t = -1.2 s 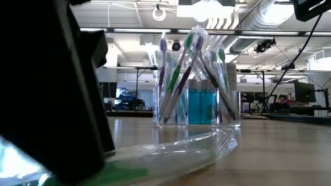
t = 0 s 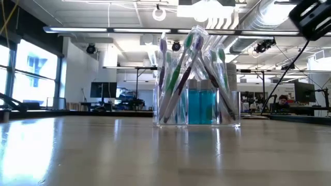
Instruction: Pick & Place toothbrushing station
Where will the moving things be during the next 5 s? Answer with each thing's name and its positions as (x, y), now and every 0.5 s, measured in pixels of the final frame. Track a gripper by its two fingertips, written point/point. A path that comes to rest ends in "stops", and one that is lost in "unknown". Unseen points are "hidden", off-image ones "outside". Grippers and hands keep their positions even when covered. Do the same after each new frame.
green and white toothbrush in plastic wrapper: hidden hidden hidden hidden hidden (303, 58) (283, 49) (251, 35) (233, 44) (224, 70) (222, 77)
robot's left gripper: outside outside outside outside outside (261, 21)/(258, 23) (256, 9)/(238, 29) outside/(183, 5) (137, 15)/(111, 10) (129, 10)/(104, 4) outside
robot's right gripper: outside outside outside outside outside outside (214, 14)/(213, 15) (220, 19)/(220, 20) (218, 12)/(218, 13) (215, 47)/(215, 48) (213, 59)/(212, 61)

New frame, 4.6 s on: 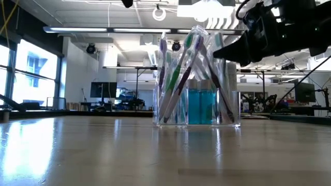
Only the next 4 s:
robot's left gripper: (127, 10)/(104, 3) outside (85, 27)/(63, 20) (63, 37)/(47, 27) (57, 51)/(39, 40) (54, 47)/(33, 36) (44, 37)/(13, 25) (49, 42)/(21, 33) (60, 46)/(40, 39)
robot's right gripper: (214, 52)/(214, 52) (213, 61)/(213, 64) (226, 42)/(226, 45) (255, 4)/(247, 15) (319, 2)/(295, 17) (283, 63)/(283, 63) (288, 61)/(288, 61) (276, 65)/(276, 65) (268, 68)/(268, 68)

